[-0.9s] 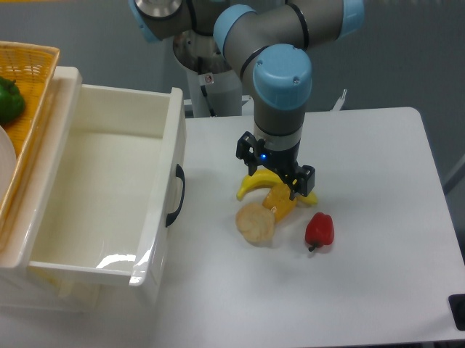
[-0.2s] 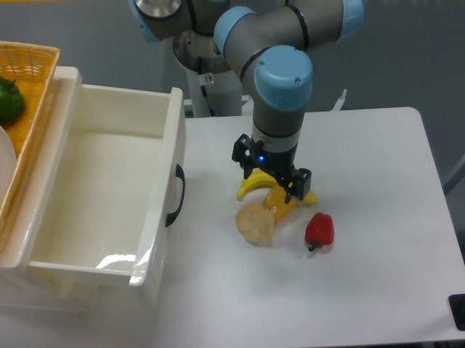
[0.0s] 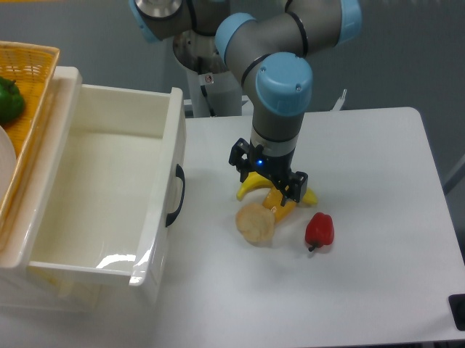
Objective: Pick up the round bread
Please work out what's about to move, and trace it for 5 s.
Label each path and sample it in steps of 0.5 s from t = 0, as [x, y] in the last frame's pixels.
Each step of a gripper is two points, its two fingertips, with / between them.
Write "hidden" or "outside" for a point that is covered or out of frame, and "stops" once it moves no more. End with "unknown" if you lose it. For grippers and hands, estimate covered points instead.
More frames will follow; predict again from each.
round tan bread: [255, 223] [255, 223] [255, 223] [255, 223] [255, 223] [254, 224] [254, 226] [253, 227] [249, 219] [254, 200] [272, 175]
gripper: [281, 203]/[244, 181] [282, 206]/[246, 186] [292, 208]/[254, 195] [292, 219]/[254, 212] [286, 224]/[249, 218] [281, 226]/[246, 220] [265, 226]/[260, 225] [266, 229]/[265, 229] [258, 221]/[257, 220] [260, 203]/[260, 202] [283, 175]/[282, 175]

